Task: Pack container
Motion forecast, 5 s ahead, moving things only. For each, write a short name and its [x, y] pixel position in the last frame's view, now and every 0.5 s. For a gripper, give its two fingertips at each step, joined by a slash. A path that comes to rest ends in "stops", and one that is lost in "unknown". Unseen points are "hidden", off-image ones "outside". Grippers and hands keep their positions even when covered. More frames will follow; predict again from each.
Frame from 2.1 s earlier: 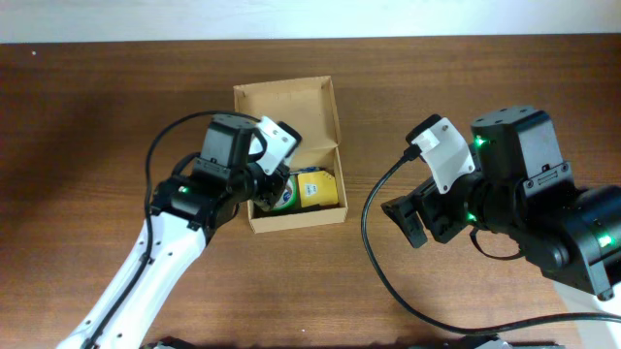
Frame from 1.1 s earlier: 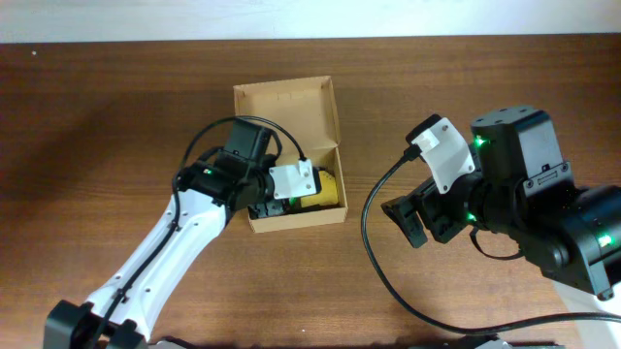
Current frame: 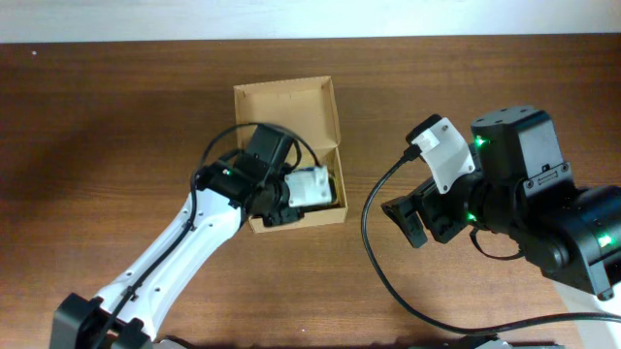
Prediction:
cardboard box with hinged lid: [291, 155] [291, 155] [291, 155] [291, 155] [291, 155] [293, 155] [298, 154] [300, 158] [299, 172] [297, 189] [298, 190]
robot's left gripper: [301, 200]/[301, 201] [307, 125]/[307, 125] [215, 96]/[215, 96] [228, 107]/[228, 107] [218, 107]/[218, 107] [243, 110]/[243, 110] [262, 104]/[262, 104] [269, 95]/[269, 95] [264, 78]/[264, 78] [262, 114]/[262, 114] [253, 136]/[253, 136]
robot's right gripper: [385, 208]/[433, 171] [385, 208]/[433, 171] [384, 201]/[429, 166] [374, 135]/[374, 135] [381, 102]/[381, 102] [352, 107]/[352, 107] [334, 114]/[334, 114] [334, 112]/[334, 112] [339, 113]/[339, 113] [333, 173]/[333, 173] [357, 173]/[357, 173]

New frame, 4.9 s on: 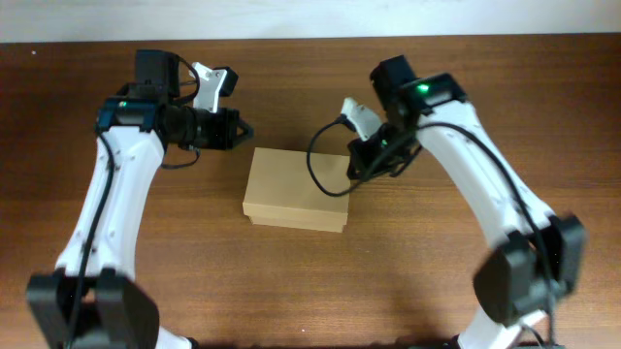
robot's left gripper: [253, 132]/[253, 132] [274, 153]/[274, 153] [273, 193]/[273, 193] [273, 199]/[273, 199] [270, 194]/[270, 194] [215, 190]/[265, 216] [209, 193]/[262, 221] [179, 202]/[237, 225] [172, 233]/[227, 245] [185, 230]/[234, 241] [190, 227]/[238, 239]
robot's right gripper: [350, 177]/[350, 177] [355, 187]/[355, 187] [335, 203]/[335, 203] [334, 215]/[334, 215] [338, 218]/[338, 218] [339, 204]/[378, 176] stops

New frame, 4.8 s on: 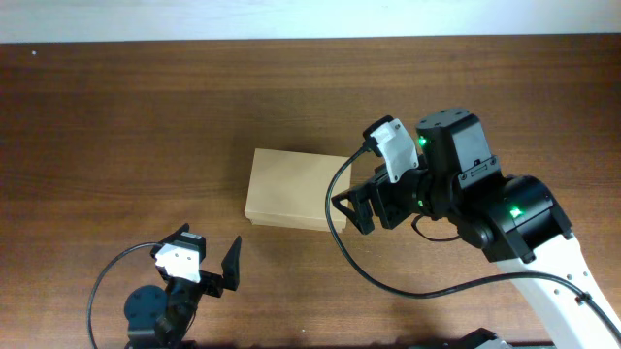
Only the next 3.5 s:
robot's right gripper: [335, 202]/[375, 175] [335, 202]/[375, 175] [335, 202]/[375, 175] [384, 235]/[430, 202] [391, 286]/[431, 255] [380, 287]/[417, 257] [376, 291]/[410, 261] [376, 292]/[410, 261]

